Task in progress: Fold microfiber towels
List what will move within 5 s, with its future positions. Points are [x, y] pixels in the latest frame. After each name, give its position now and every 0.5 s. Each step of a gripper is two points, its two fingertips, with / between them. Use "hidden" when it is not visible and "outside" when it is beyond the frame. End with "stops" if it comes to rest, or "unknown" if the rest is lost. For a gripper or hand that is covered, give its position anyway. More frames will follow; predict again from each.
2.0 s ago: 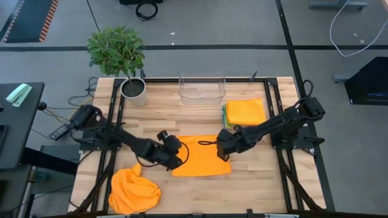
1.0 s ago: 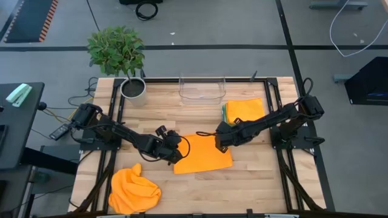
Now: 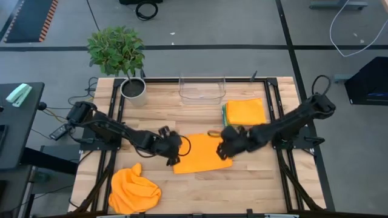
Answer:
orange microfiber towel: [202, 153] [199, 155] [196, 156] [194, 157] [193, 157] [191, 159] [192, 160] stops
robot's left gripper: [178, 140]/[180, 145] [177, 142]/[177, 142] [169, 167]/[169, 167] [178, 164]/[178, 164] [169, 171]/[169, 171] [175, 188]/[175, 188] [172, 180]/[168, 185] [173, 180]/[166, 185] [172, 181]/[168, 184] [171, 181]/[168, 185] [172, 185]/[171, 186]
robot's right gripper: [220, 143]/[223, 140] [221, 162]/[221, 162] [213, 146]/[213, 146] [207, 149]/[207, 149] [194, 186]/[194, 186] [208, 190]/[208, 190] [207, 196]/[207, 192] [205, 200]/[204, 192] [205, 199]/[205, 191] [208, 196]/[208, 188] [209, 191]/[209, 191]

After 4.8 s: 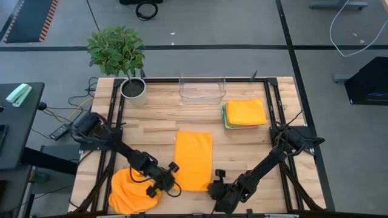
orange microfiber towel: [193, 161] [190, 165] [191, 156] [191, 153] [191, 150] stops
robot's left gripper: [172, 183]/[169, 186] [171, 191]/[171, 192] [176, 159]/[176, 159] [175, 148]/[175, 148] [175, 144]/[175, 144] [174, 139]/[175, 141] [178, 138]/[179, 140] [183, 140]/[183, 145] [183, 137]/[184, 143] [187, 134]/[187, 140] [184, 139]/[185, 145]
robot's right gripper: [209, 192]/[209, 188] [210, 186]/[210, 186] [206, 150]/[206, 150] [206, 140]/[206, 140] [203, 132]/[206, 129] [208, 154]/[208, 153] stops

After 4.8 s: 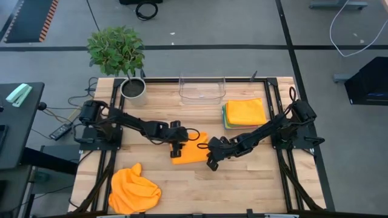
orange microfiber towel: [190, 148] [190, 147] [190, 146] [188, 142] [186, 139] stops
orange microfiber towel with white tag: [133, 191] [133, 191] [133, 191] [133, 191] [133, 191] [133, 191] [133, 191] [133, 191] [133, 191] [134, 191] [148, 185]
robot's left gripper: [185, 139]/[185, 145] [186, 139]/[186, 145] [184, 134]/[184, 138] [181, 127]/[181, 128] [177, 123]/[178, 126] [177, 130]/[178, 134] [172, 128]/[173, 128] [148, 155]/[147, 158] [137, 170]/[130, 177] [133, 174]/[129, 179] [150, 179]/[150, 179]
robot's right gripper: [208, 156]/[208, 156] [208, 156]/[208, 156] [208, 157]/[208, 157] [206, 151]/[206, 151] [200, 134]/[200, 134] [200, 127]/[201, 127] [202, 120]/[202, 120] [200, 132]/[200, 132] [203, 152]/[203, 152] [203, 153]/[203, 153] [205, 162]/[205, 162]

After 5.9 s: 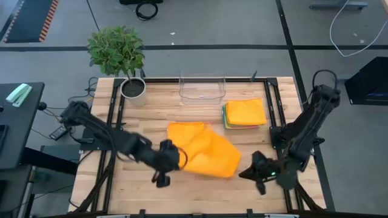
orange microfiber towel with white tag: [209, 154] [203, 159] [198, 162] [195, 165] [193, 171] [192, 171] [192, 171] [192, 171] [192, 173] [192, 171] [194, 170]
robot's left gripper: [179, 168]/[179, 169] [170, 182]/[170, 182] [164, 189]/[164, 189] [157, 196]/[157, 197] [152, 190]/[152, 196] [151, 177]/[154, 182] [153, 175]/[156, 181] [151, 176]/[153, 183] [150, 175]/[152, 181] [154, 176]/[151, 183] [158, 181]/[153, 186]
robot's right gripper: [239, 175]/[239, 175] [220, 168]/[221, 168] [214, 167]/[215, 167] [220, 161]/[221, 160] [209, 151]/[209, 149] [201, 138]/[205, 134] [201, 167]/[204, 162] [184, 179]/[187, 174] [184, 181]/[185, 180] [197, 190]/[197, 189] [207, 183]/[207, 183]

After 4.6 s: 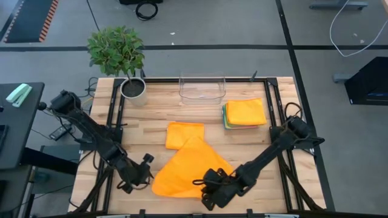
orange microfiber towel with white tag: [192, 171] [194, 170] [194, 170] [195, 170] [194, 169] [213, 144] [219, 124] [218, 134] [217, 152] [215, 169] [213, 172]
robot's left gripper: [153, 178]/[150, 183] [159, 181]/[155, 185] [160, 183]/[156, 183] [163, 187]/[160, 187] [165, 198]/[165, 198] [192, 141]/[192, 141] [188, 115]/[188, 115] [175, 198]/[175, 198] [183, 203]/[183, 204] [195, 162]/[195, 162] [188, 157]/[188, 157]
robot's right gripper: [202, 191]/[202, 190] [206, 182]/[206, 182] [206, 182]/[206, 182] [206, 182]/[207, 182] [209, 184]/[209, 183] [237, 140]/[237, 140] [251, 112]/[251, 112] [242, 200]/[242, 199] [235, 211]/[235, 211] [245, 166]/[245, 166] [242, 162]/[242, 162]

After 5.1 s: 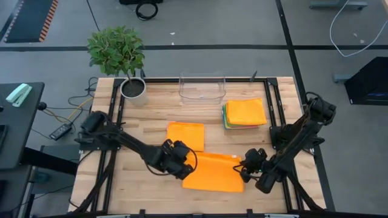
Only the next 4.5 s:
orange microfiber towel with white tag: [213, 172] [210, 171] [210, 171] [208, 173] [203, 178] [202, 178] [200, 177] [204, 176] [208, 174] [213, 173]
robot's left gripper: [187, 155]/[187, 155] [185, 153]/[185, 153] [190, 164]/[192, 166] [188, 188]/[188, 189] [183, 198]/[183, 198] [186, 181]/[187, 181] [184, 180]/[184, 181] [181, 177]/[181, 177] [182, 180]/[182, 181] [192, 183]/[193, 184]
robot's right gripper: [241, 162]/[241, 162] [236, 159]/[236, 159] [234, 157]/[237, 155] [230, 159]/[230, 158] [226, 155]/[226, 155] [224, 182]/[224, 182] [234, 188]/[234, 188] [230, 186]/[230, 186] [238, 173]/[238, 173] [226, 180]/[226, 179]

